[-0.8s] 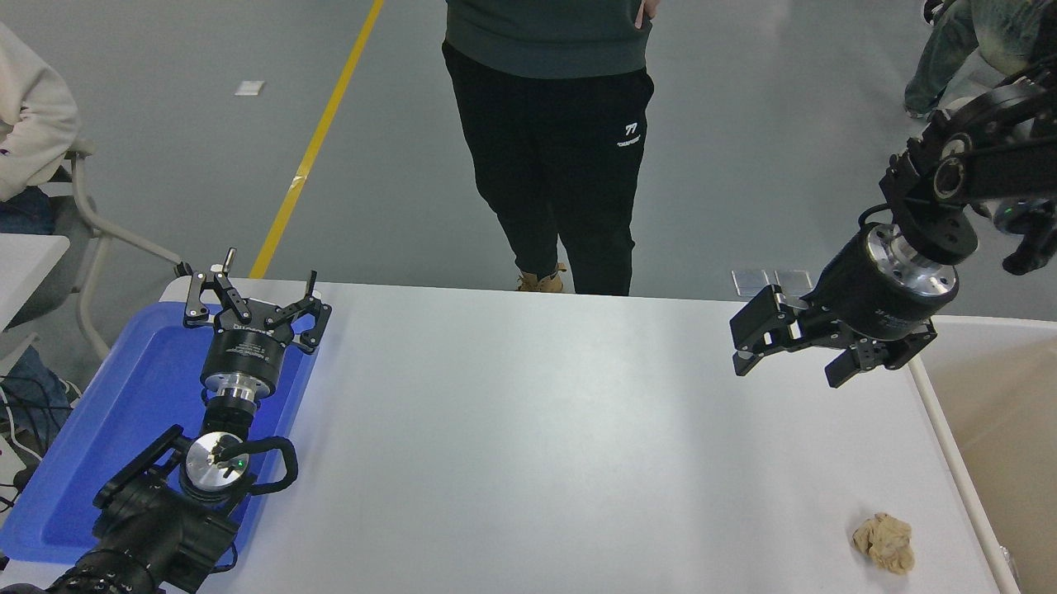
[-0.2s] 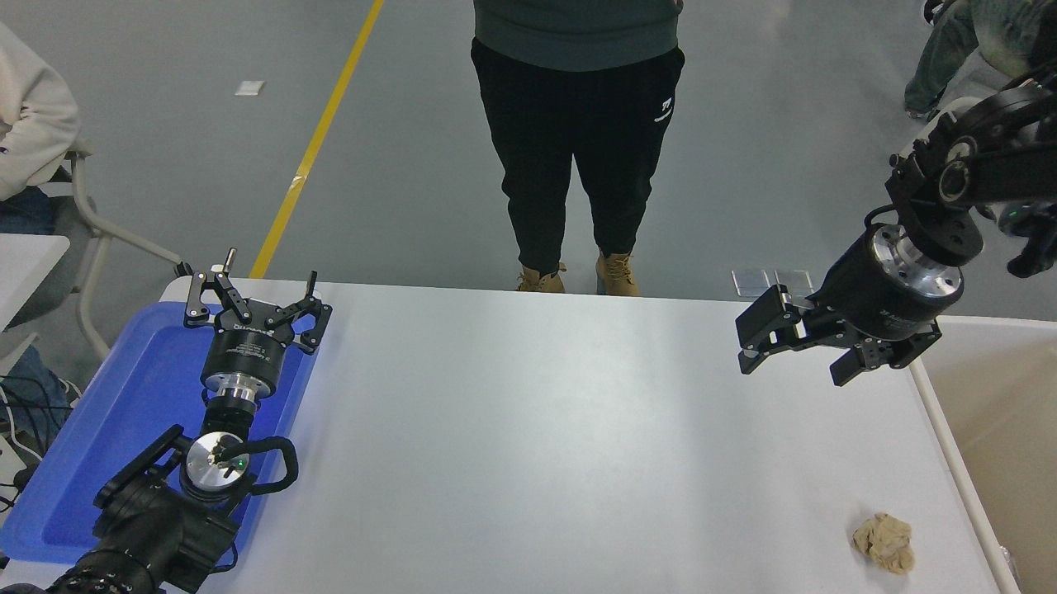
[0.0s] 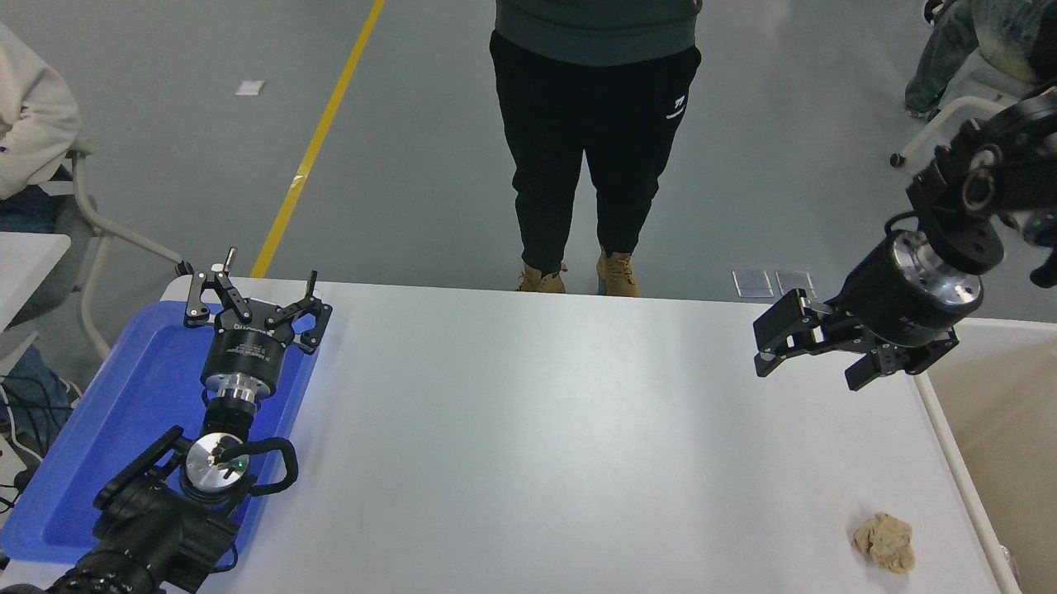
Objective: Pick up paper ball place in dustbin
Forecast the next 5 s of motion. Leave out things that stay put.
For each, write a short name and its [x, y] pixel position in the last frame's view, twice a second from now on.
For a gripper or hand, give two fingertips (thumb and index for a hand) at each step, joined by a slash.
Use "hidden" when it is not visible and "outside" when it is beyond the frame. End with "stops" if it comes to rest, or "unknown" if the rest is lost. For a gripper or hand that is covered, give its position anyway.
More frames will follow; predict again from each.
crumpled brown paper ball: [884, 541] [884, 541] [884, 541] [884, 541] [884, 543] [885, 542] [902, 521] [946, 484] [1017, 443] [1047, 421] hidden
robot's right gripper: [767, 367]/[851, 380] [853, 400]/[936, 417] [909, 478]/[990, 490] [892, 528]/[967, 535] [873, 534]/[940, 540] [889, 542]/[889, 542] [896, 525]/[896, 525] [952, 479]/[952, 479] [1031, 443]/[1031, 443] outside outside

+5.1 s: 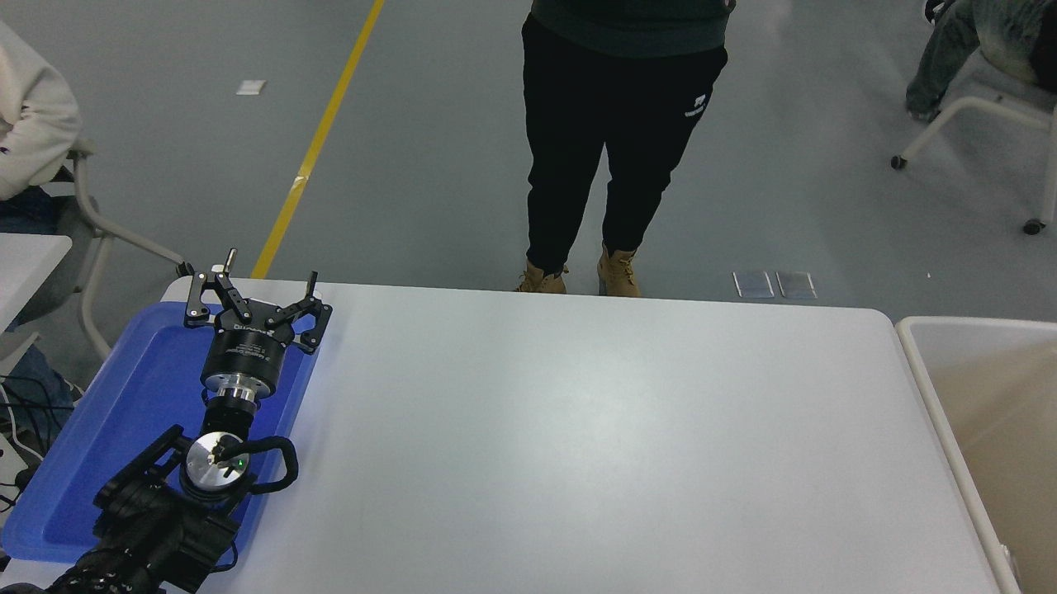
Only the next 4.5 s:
human hand on the left: outside outside outside outside outside [744, 2]/[763, 19] [925, 6]/[945, 25] [1032, 8]/[1054, 28] outside outside
human hand on the right: outside outside outside outside outside outside outside [955, 193]/[963, 213] outside [1036, 282]/[1037, 295]
robot's right gripper: outside outside outside [1042, 478]/outside [1032, 467]/outside [956, 367]/[1013, 410] [909, 263]/[897, 323] [867, 248]/[821, 301] [813, 240]/[758, 284] [792, 243]/[734, 283]

